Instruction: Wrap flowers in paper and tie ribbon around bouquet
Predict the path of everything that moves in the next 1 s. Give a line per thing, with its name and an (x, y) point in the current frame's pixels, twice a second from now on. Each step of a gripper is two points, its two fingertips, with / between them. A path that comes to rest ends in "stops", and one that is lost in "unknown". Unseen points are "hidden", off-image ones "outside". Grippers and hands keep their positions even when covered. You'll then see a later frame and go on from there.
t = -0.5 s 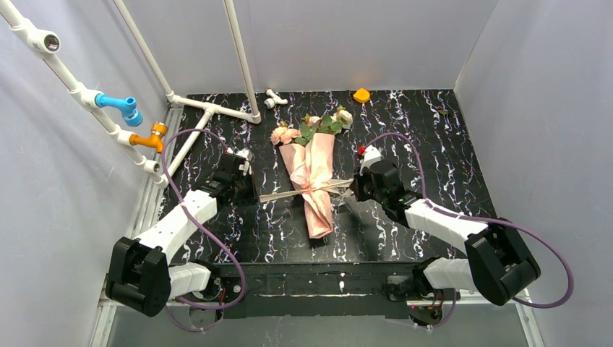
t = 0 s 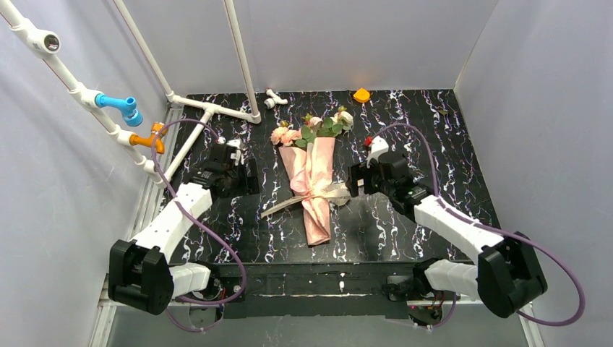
robot's left gripper: (239, 192)/(262, 189) (212, 151)/(243, 156) (206, 173)/(238, 171)
robot's right gripper: (346, 183)/(368, 175) (348, 140)/(373, 139) (345, 172)/(366, 174)

